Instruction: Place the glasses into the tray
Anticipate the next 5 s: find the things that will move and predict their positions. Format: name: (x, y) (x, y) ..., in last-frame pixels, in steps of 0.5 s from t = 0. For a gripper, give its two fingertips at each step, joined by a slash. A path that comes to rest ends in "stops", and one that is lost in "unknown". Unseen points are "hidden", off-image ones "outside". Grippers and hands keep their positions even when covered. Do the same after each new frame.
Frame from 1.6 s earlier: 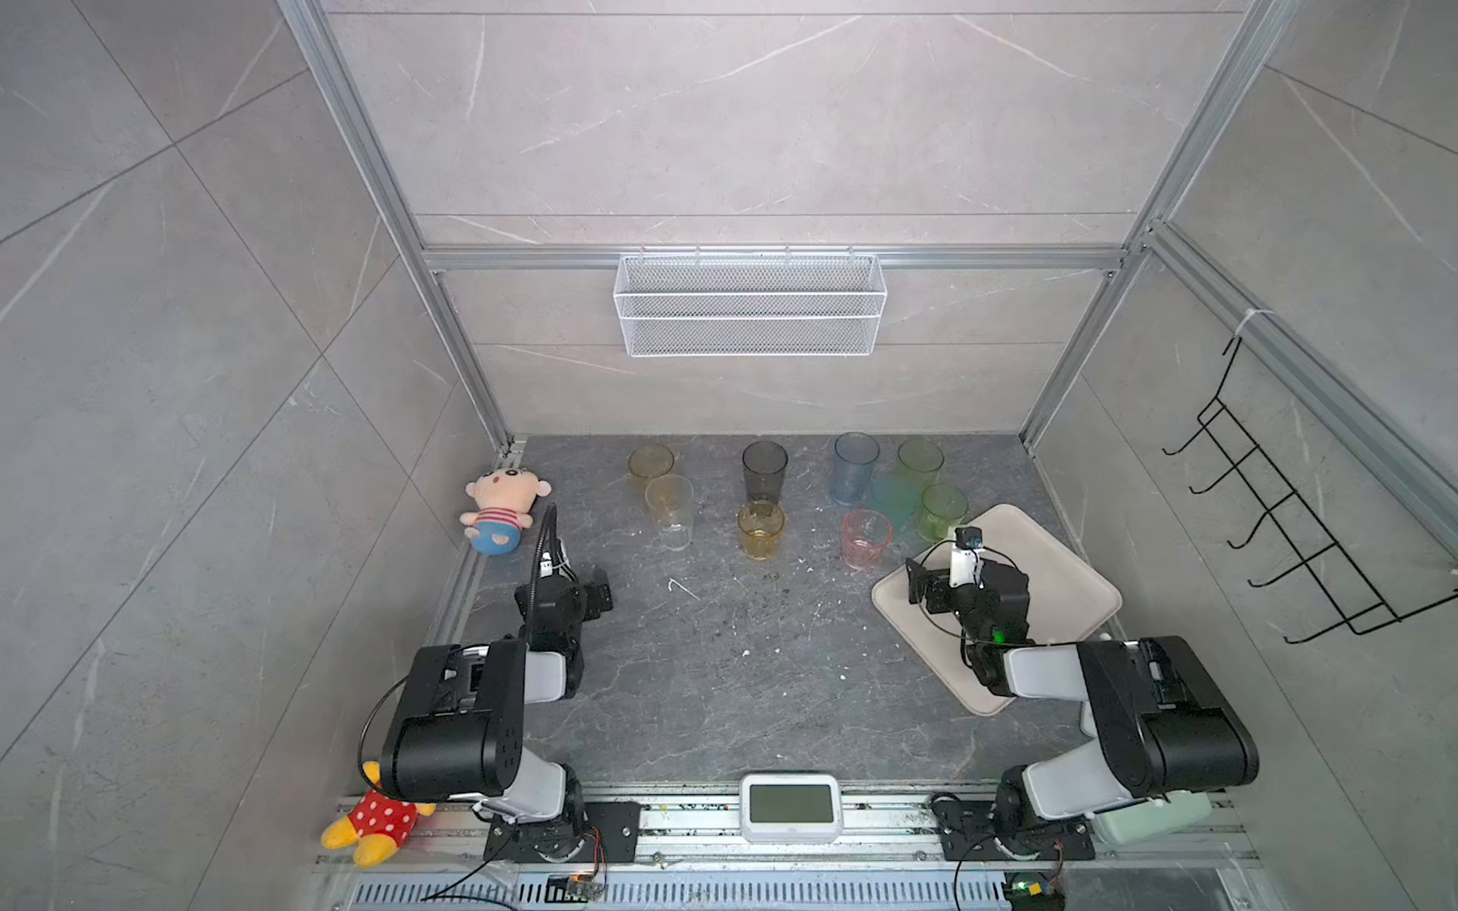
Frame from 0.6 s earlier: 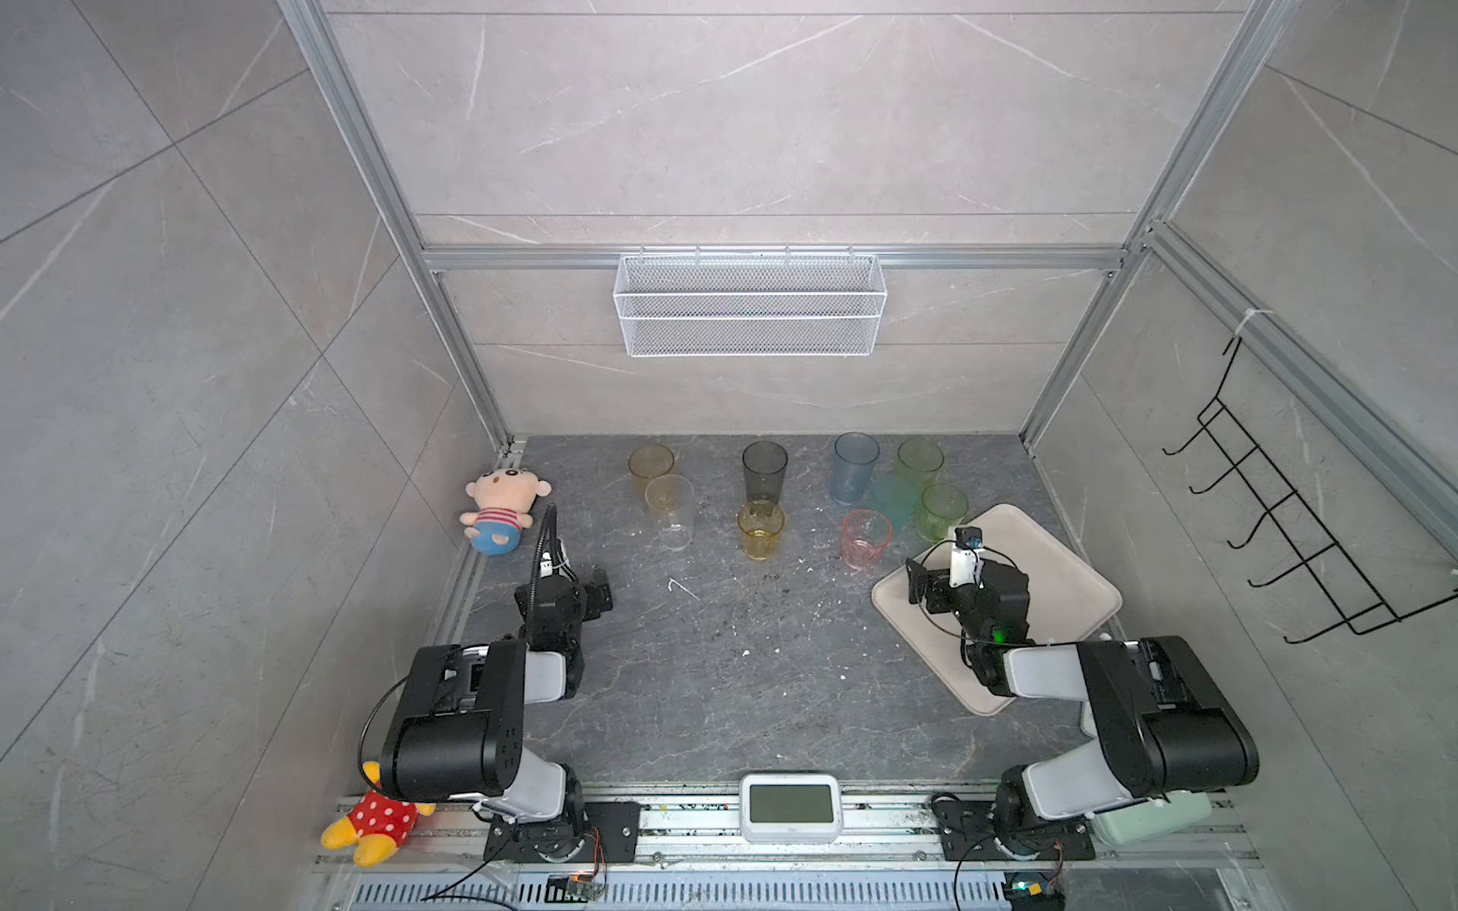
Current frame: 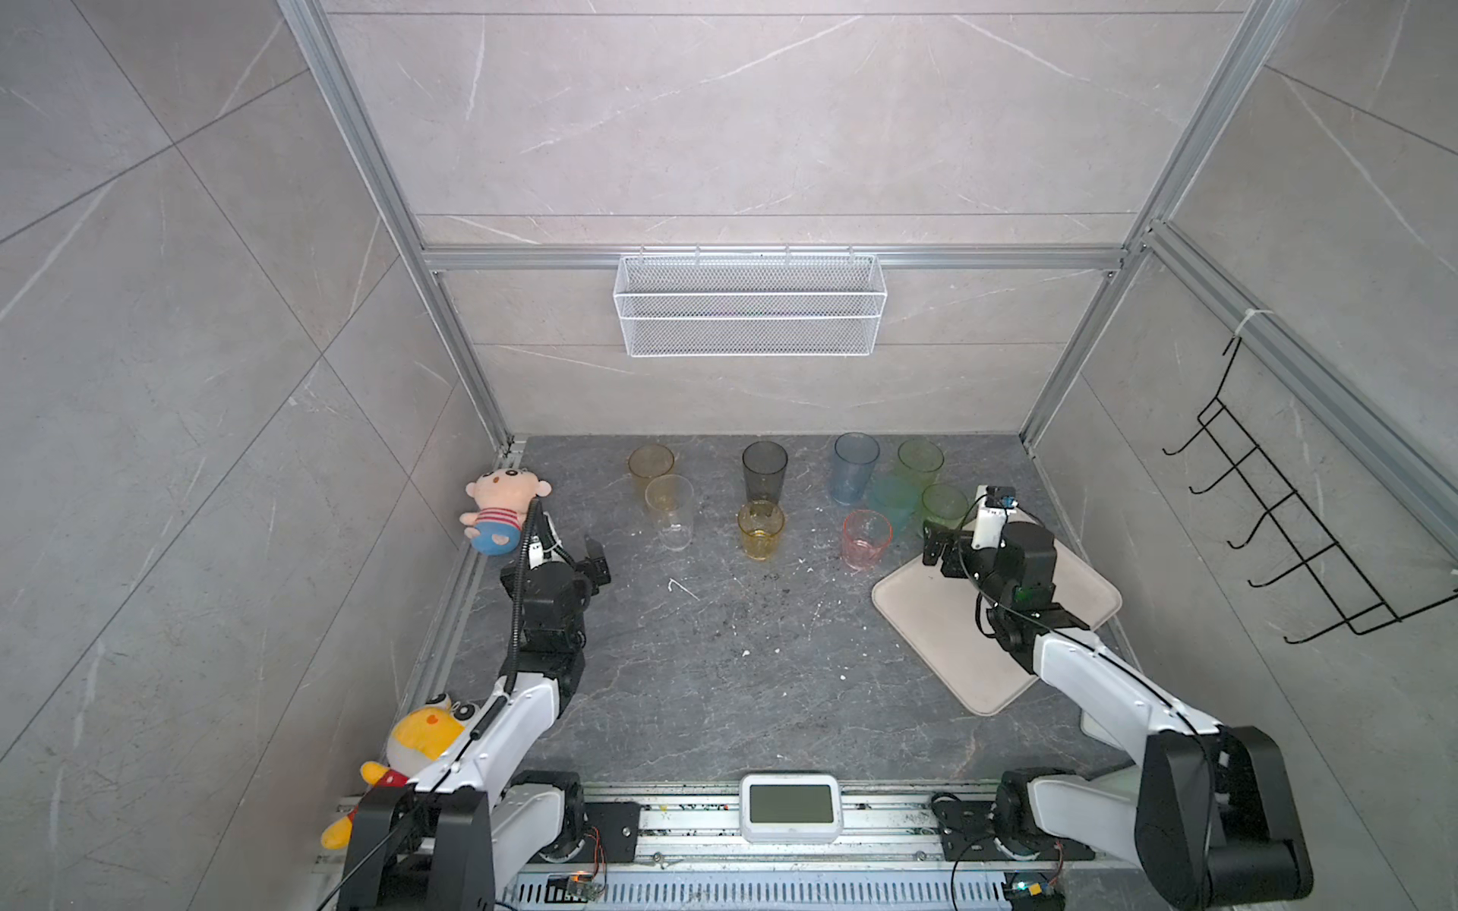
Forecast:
beige tray: (998, 610) (998, 610) (998, 610) (998, 610) (998, 610) (996, 612) (993, 613) (991, 615) (945, 626) (907, 647) (852, 649)
robot's left gripper: (525, 555)/(585, 538) (588, 520)/(647, 505) (731, 551)/(789, 554) (810, 576)/(868, 585) (843, 585)/(899, 592) (881, 613)/(932, 623) (891, 633)/(929, 642) (882, 636)/(905, 641) (831, 631)/(841, 632) (784, 625)/(786, 625) (732, 622)/(733, 622)
robot's right gripper: (924, 524)/(978, 528) (915, 519)/(963, 534) (923, 536)/(969, 554) (938, 552)/(988, 573) (972, 566)/(1031, 589) (984, 571)/(1046, 596) (984, 572)/(1046, 597) (982, 572)/(1044, 597) (979, 572)/(1039, 597) (972, 573)/(1030, 598) (960, 577)/(1014, 601)

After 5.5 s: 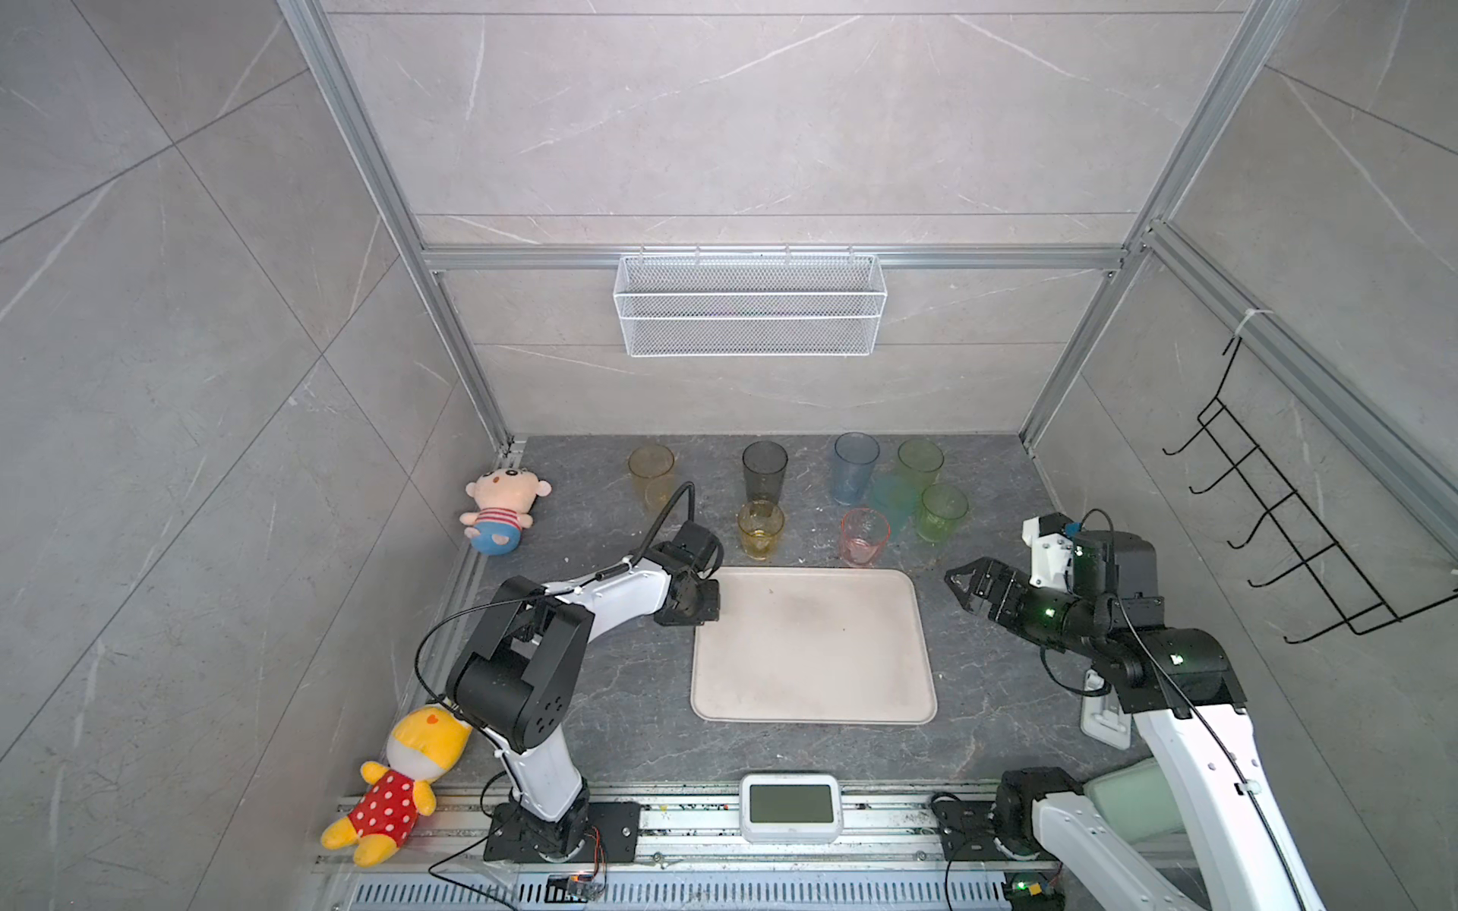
robot's left gripper: (699, 613)/(700, 612) (687, 611)/(688, 611) (672, 586)/(695, 584) (629, 505)/(660, 496) (604, 464)/(634, 452) (615, 456)/(643, 445) (623, 466)/(642, 458) (629, 465)/(636, 462) (630, 465)/(633, 464) (629, 465)/(631, 464) (605, 456)/(606, 456)
robot's right gripper: (946, 576)/(993, 600) (915, 583)/(957, 604) (843, 604)/(890, 611) (791, 628)/(843, 624) (792, 629)/(847, 622) (797, 628)/(853, 620) (804, 629)/(859, 622) (810, 635)/(866, 628) stops

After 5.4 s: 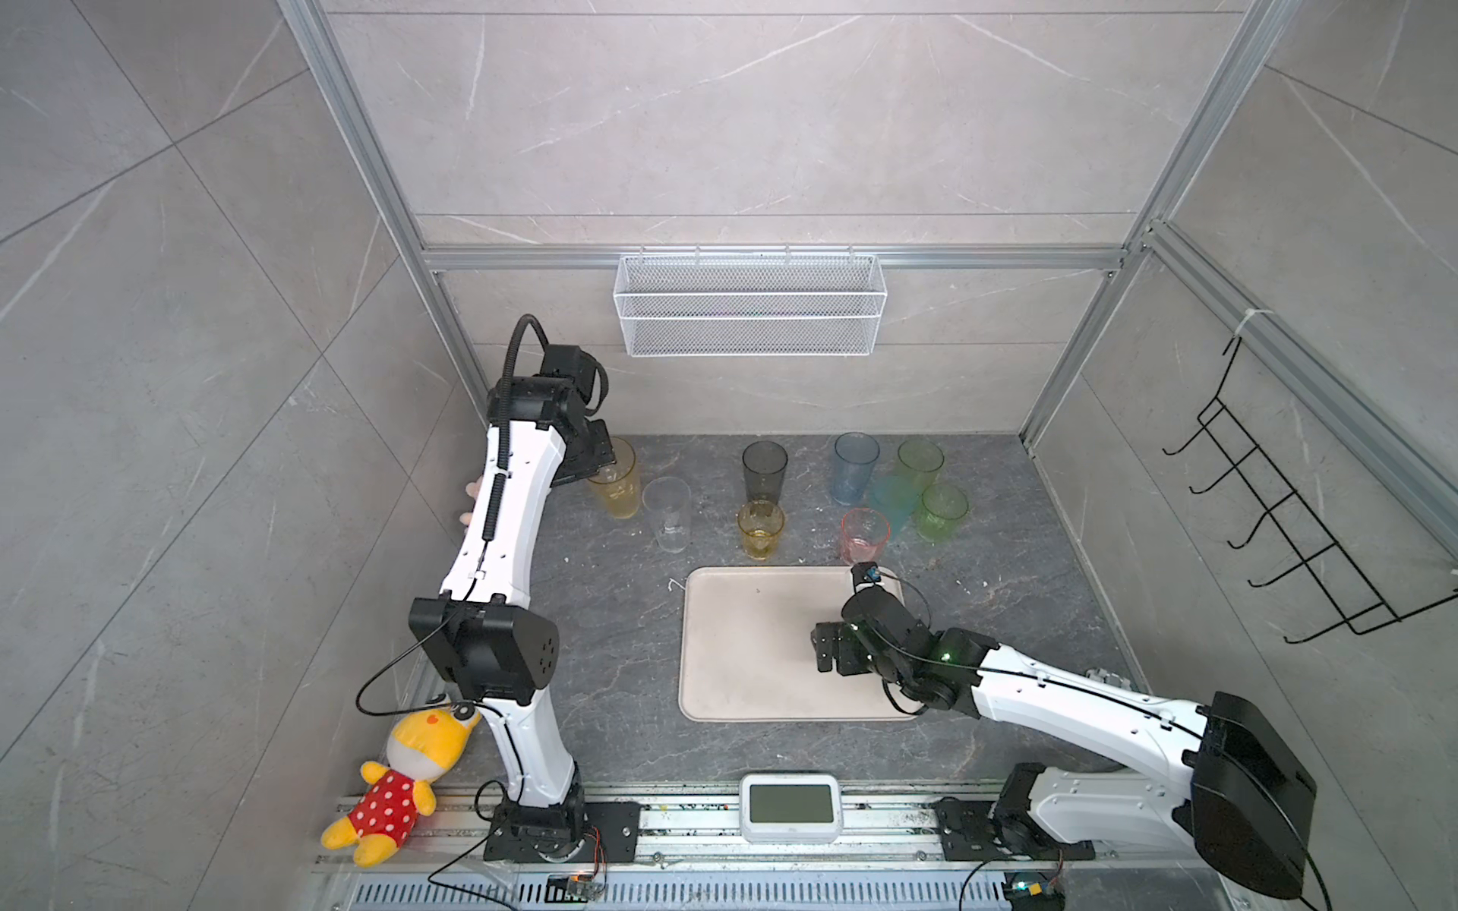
tall yellow glass: (615, 478) (656, 534) (691, 580) (700, 573) (707, 571) stops
robot's left gripper: (585, 467)/(586, 467) (626, 512)/(628, 512) (665, 561)/(666, 560) (675, 551)/(677, 551) (685, 559)/(686, 558) (688, 551)/(690, 551) (681, 549)/(698, 548) (677, 520)/(704, 518) (633, 494)/(663, 487) stops

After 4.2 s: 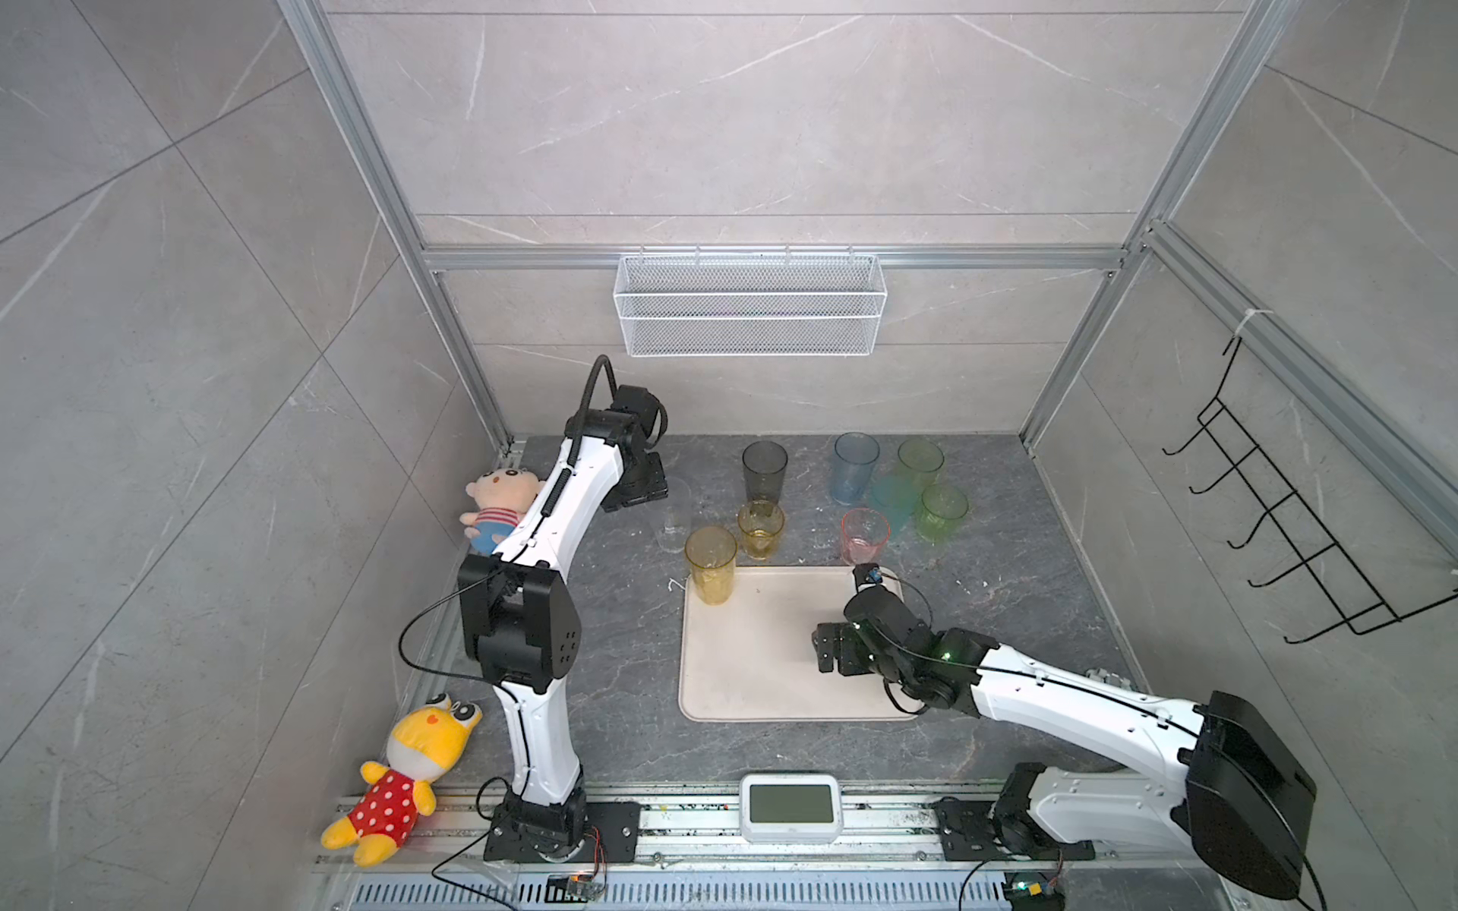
tall clear glass: (670, 512) (670, 512) (674, 512) (678, 512) (678, 514) (674, 518) (659, 530) (647, 554) (668, 591) (695, 613) (705, 611)
robot's left gripper: (626, 500)/(655, 492) (632, 499)/(659, 490) (642, 502)/(656, 497) (645, 499)/(653, 497) (647, 500)/(652, 499) (647, 503)/(648, 502) (624, 514)/(626, 514) (612, 541)/(614, 540) (643, 583)/(645, 583) (668, 600)/(670, 600) (679, 598)/(681, 598)

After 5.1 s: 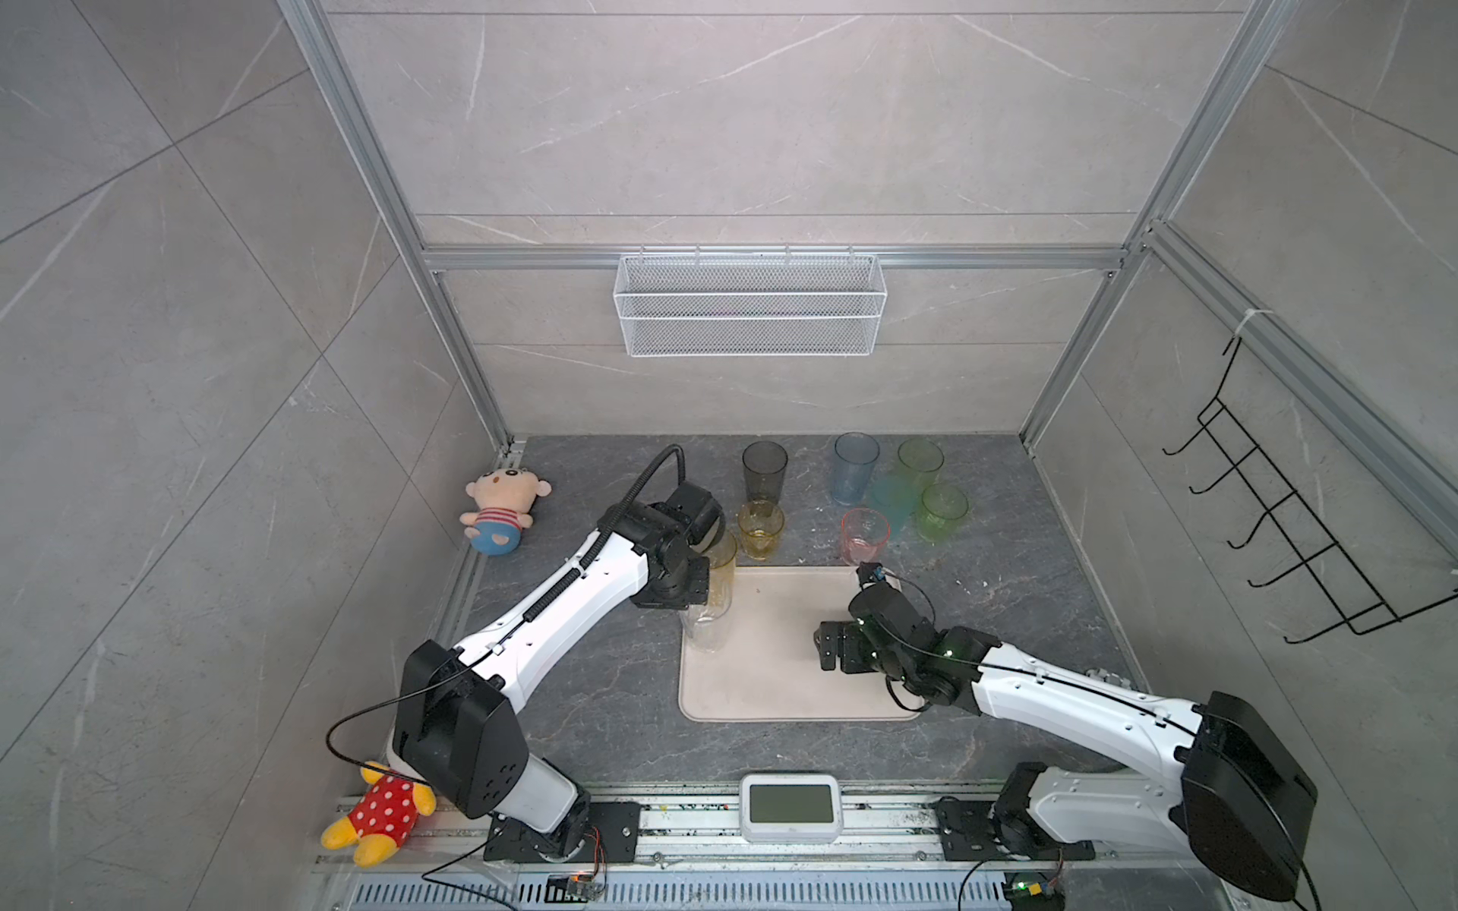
robot's left gripper: (680, 597)/(682, 597) (684, 599)/(686, 599) (684, 598)/(689, 597) (677, 597)/(697, 596) (676, 557)/(707, 555) (694, 496)/(736, 494) (705, 462)/(746, 457) (719, 453)/(756, 445) (735, 455)/(766, 447) (743, 462)/(759, 457) (746, 463)/(755, 460)

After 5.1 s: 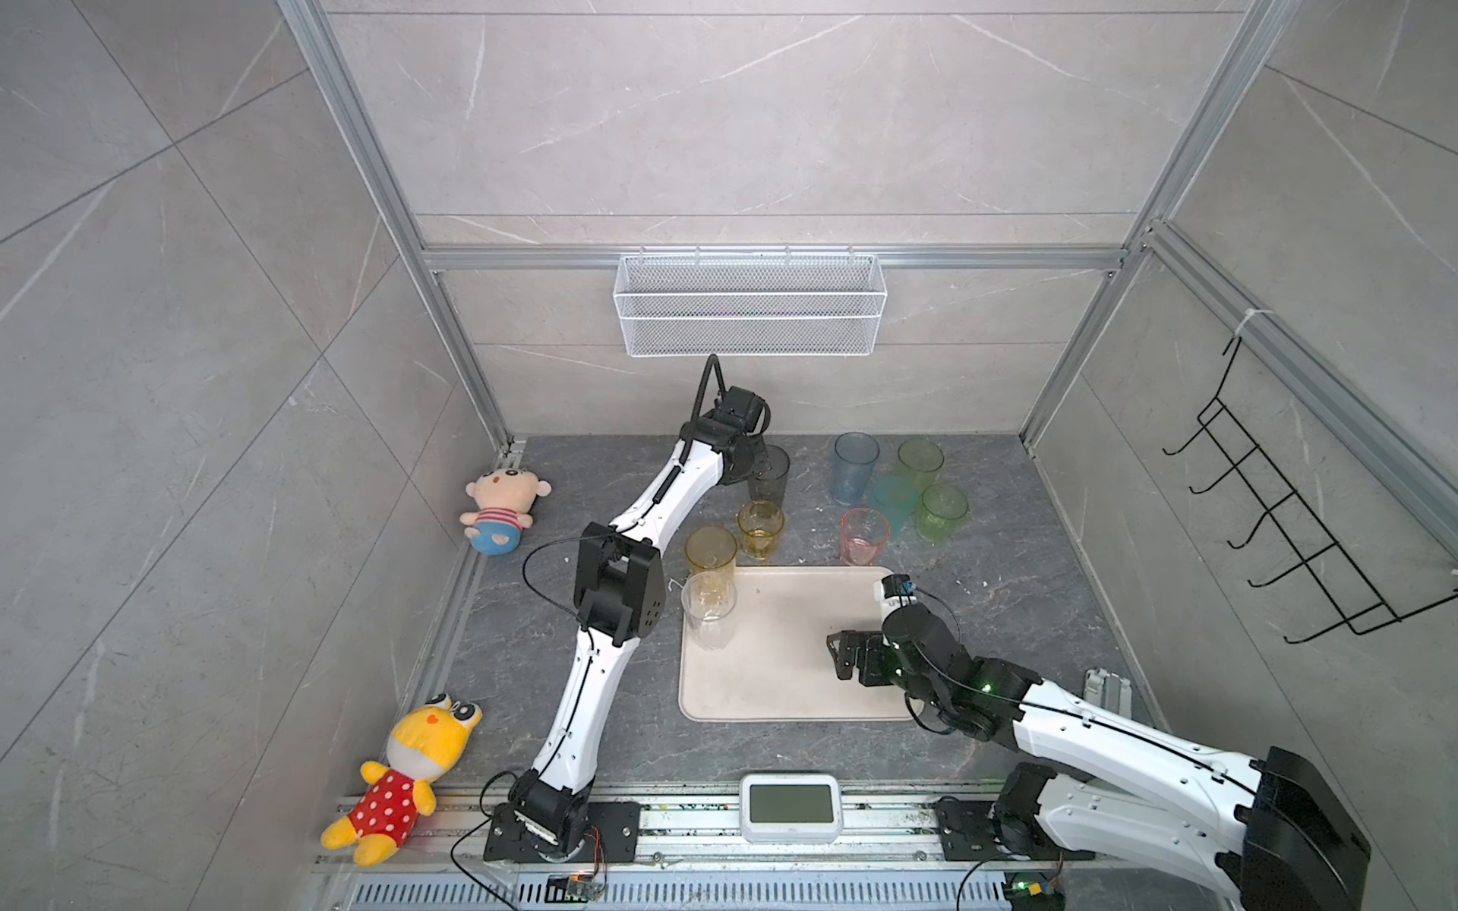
tall dark grey glass: (768, 476) (770, 470) (772, 476) (766, 464) (741, 461) (721, 494) (703, 551) (697, 605) (694, 658) (696, 677) (703, 665)
robot's left gripper: (747, 462)/(755, 460) (750, 463)/(753, 462) (750, 470)/(752, 470) (747, 459)/(749, 458) (722, 446)/(724, 446) (668, 501)/(671, 500) (663, 550)/(665, 549) (681, 602)/(684, 602) (667, 659)/(670, 659) (668, 671)/(670, 671) (673, 660)/(676, 660)

